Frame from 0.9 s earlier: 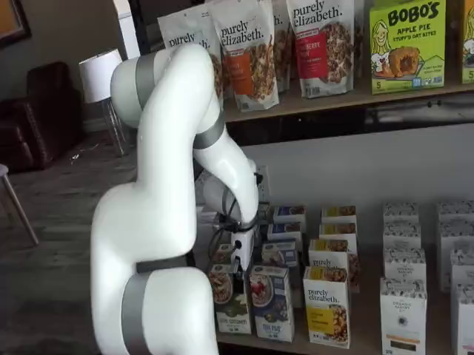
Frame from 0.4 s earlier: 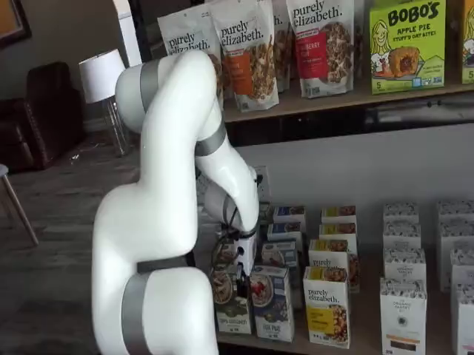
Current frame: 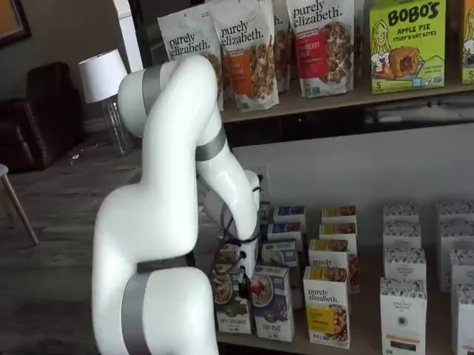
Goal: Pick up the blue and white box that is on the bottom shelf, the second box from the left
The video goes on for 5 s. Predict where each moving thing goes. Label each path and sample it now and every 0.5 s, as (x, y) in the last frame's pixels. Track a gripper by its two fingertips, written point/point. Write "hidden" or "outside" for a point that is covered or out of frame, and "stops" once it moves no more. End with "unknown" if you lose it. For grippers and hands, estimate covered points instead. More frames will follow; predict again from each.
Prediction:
gripper: (244, 296)/(251, 270) (248, 292)/(254, 266) (254, 287)/(260, 263) (257, 283)/(263, 259) (259, 283)/(264, 259) (260, 285)/(265, 261) (260, 284)/(265, 261) (260, 284)/(265, 261) (262, 286)/(267, 263) (264, 288)/(269, 266) (266, 289)/(270, 267)

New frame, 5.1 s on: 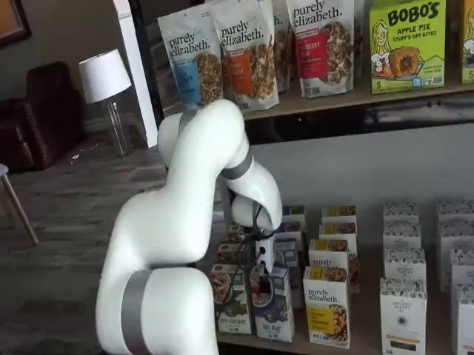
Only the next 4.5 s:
blue and white Flax Plus box: (272, 304) (272, 305) (272, 305) (271, 306) (269, 307) (265, 310) (258, 312) (248, 311) (241, 300) (229, 278)
gripper: (266, 289)/(270, 267) (267, 287)/(270, 270) (266, 287)/(269, 271) (266, 286)/(269, 275) (265, 287)/(267, 276) (260, 291)/(263, 279) (252, 292)/(256, 279) (242, 290)/(246, 277) (234, 277)/(238, 264) (220, 252)/(225, 239)

